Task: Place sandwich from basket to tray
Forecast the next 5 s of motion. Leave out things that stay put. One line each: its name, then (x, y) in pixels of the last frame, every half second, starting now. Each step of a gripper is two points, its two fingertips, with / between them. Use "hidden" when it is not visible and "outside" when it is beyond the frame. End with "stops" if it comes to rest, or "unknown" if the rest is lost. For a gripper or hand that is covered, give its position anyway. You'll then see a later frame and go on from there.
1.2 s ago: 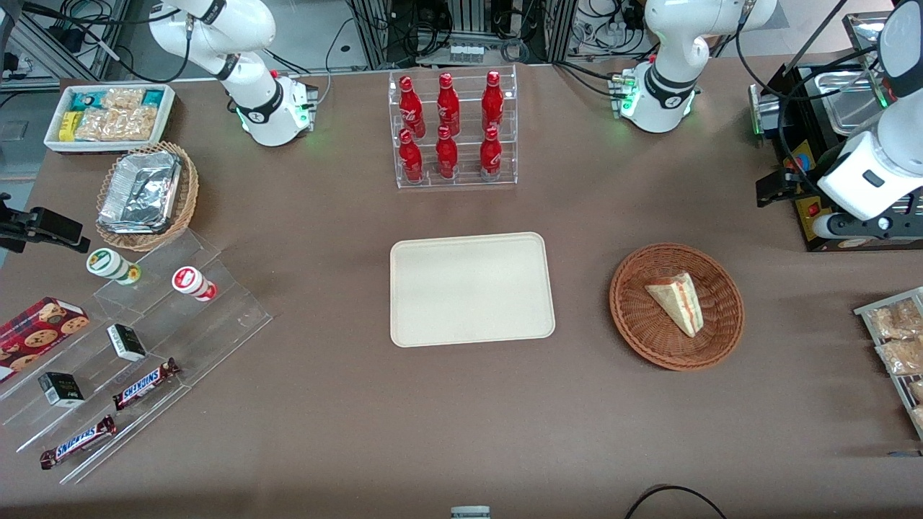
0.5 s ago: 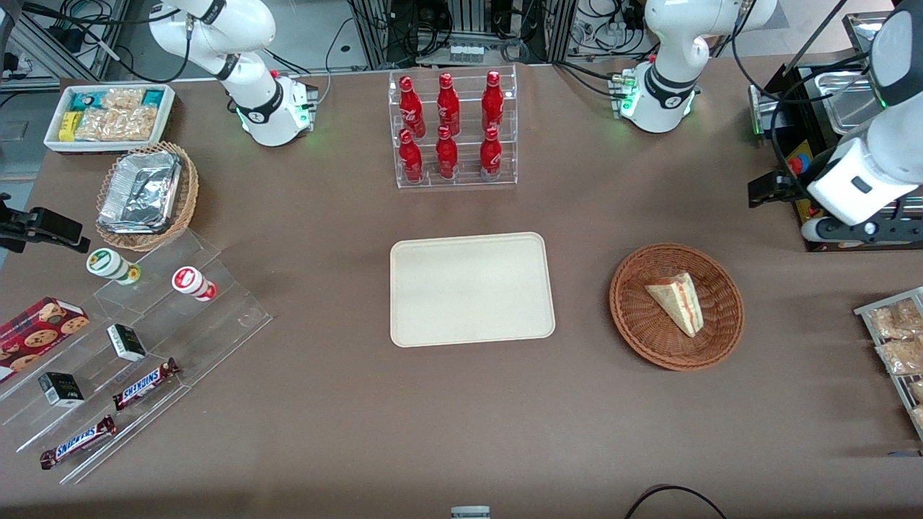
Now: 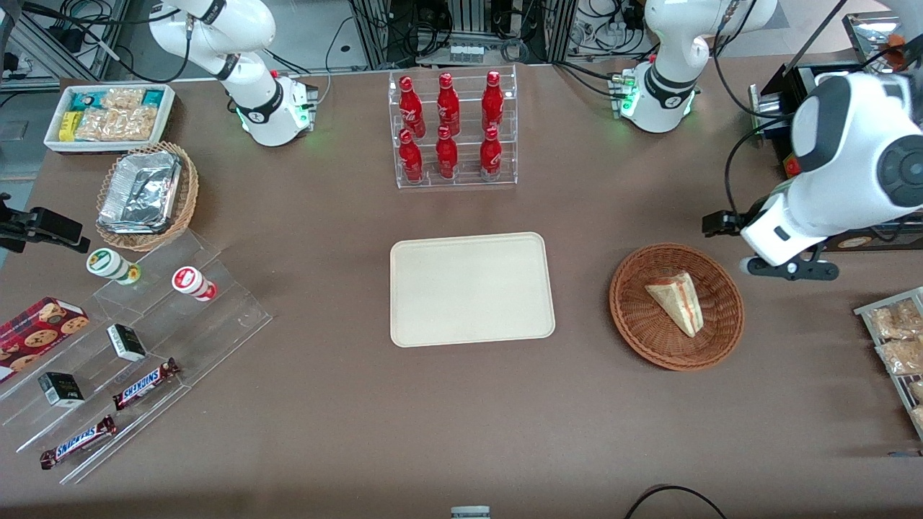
triangular sandwich: (678, 303) (678, 303) (678, 303) (678, 303) (678, 303) (677, 303) (676, 304) (675, 297) (630, 286) (548, 289) (487, 293)
gripper: (710, 231)/(760, 234) (686, 255)/(731, 258) (685, 268)/(727, 259) (681, 289)/(710, 263) (673, 301)/(699, 275) (665, 303)/(691, 277) (662, 295)/(677, 281) (671, 282)/(677, 278) (626, 261)/(634, 258) (545, 264)/(553, 264) (481, 269)/(488, 268)

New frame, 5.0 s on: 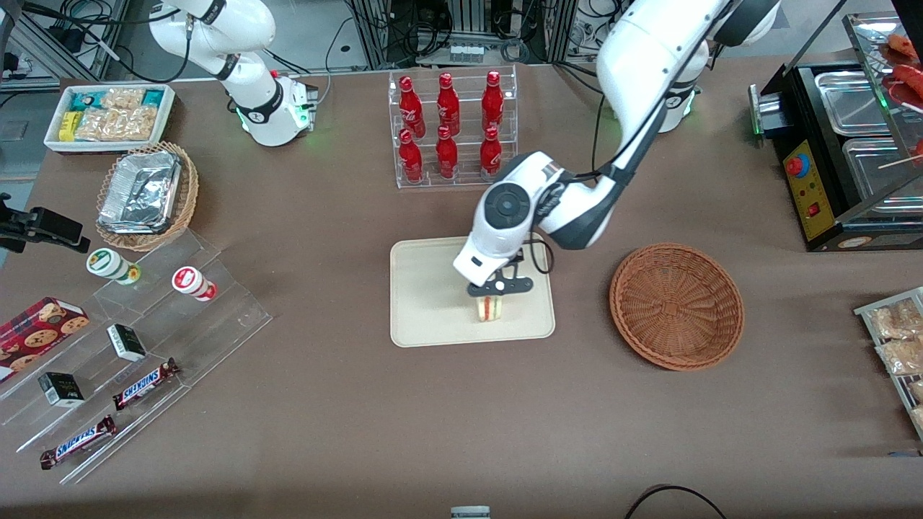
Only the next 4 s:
gripper: (483, 269)/(490, 268) (471, 273)/(478, 272) (470, 273)/(478, 272) (456, 274)/(490, 266) (492, 264)/(538, 264) (590, 273)/(639, 270) (660, 260)/(712, 262) (711, 206)/(768, 213) (745, 188)/(803, 194)

